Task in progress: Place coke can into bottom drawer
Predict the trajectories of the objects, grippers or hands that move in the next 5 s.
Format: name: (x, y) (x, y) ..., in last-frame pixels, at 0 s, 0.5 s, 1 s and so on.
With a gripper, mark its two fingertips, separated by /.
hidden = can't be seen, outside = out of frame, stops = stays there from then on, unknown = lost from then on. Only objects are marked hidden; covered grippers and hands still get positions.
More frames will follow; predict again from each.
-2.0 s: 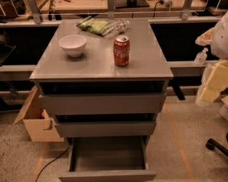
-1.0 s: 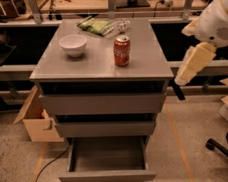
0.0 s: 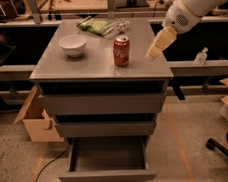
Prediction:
robot gripper with yellow fingers: (149, 59)/(163, 25) (146, 57)/(161, 25) (139, 55)/(156, 25) (130, 53)/(149, 24) (124, 52)/(144, 25) (120, 51)/(140, 26) (116, 52)/(135, 27) (114, 52)/(132, 28) (113, 53)/(130, 30) (113, 52)/(124, 36) (114, 49)/(120, 38)

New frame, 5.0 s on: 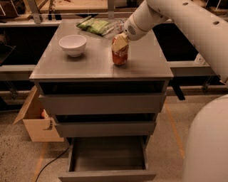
red coke can: (120, 50) (119, 51) (119, 56) (119, 64) (118, 74) (120, 92) (121, 106) (118, 113) (115, 120) (111, 128) (110, 132)
robot gripper with yellow fingers: (114, 49)/(120, 38) (113, 52)/(119, 39) (112, 56)/(119, 43) (112, 64)/(119, 50) (111, 76)/(117, 61) (112, 95)/(118, 80) (113, 108)/(119, 95) (111, 115)/(116, 102) (108, 122)/(113, 111) (105, 129)/(110, 119) (104, 133)/(109, 123)

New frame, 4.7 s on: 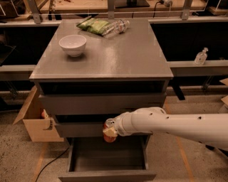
red coke can: (110, 130) (110, 132) (109, 134) (107, 137) (105, 142) (106, 148) (106, 151) (106, 151) (106, 152) (105, 153) (101, 154)
robot gripper with yellow fingers: (104, 132)/(109, 122) (105, 134)/(109, 123) (105, 136)/(109, 125) (103, 140)/(107, 128) (101, 145)/(105, 133) (102, 151)/(105, 140) (102, 154)/(105, 143) (102, 156)/(105, 144) (102, 157)/(104, 145) (101, 159)/(103, 146) (97, 159)/(100, 147)

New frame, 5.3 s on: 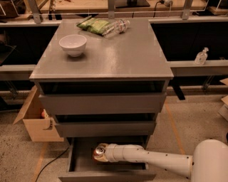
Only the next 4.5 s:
red coke can: (99, 154) (96, 151) (94, 151) (93, 153) (93, 154) (94, 154) stops
robot gripper with yellow fingers: (95, 159)/(98, 147) (92, 156)/(95, 145) (90, 156)/(92, 145) (89, 156)/(91, 146) (89, 157)/(91, 147) (90, 158)/(92, 148) (91, 159)/(93, 148) (90, 161)/(94, 147) (90, 164)/(95, 146) (91, 167)/(99, 142)

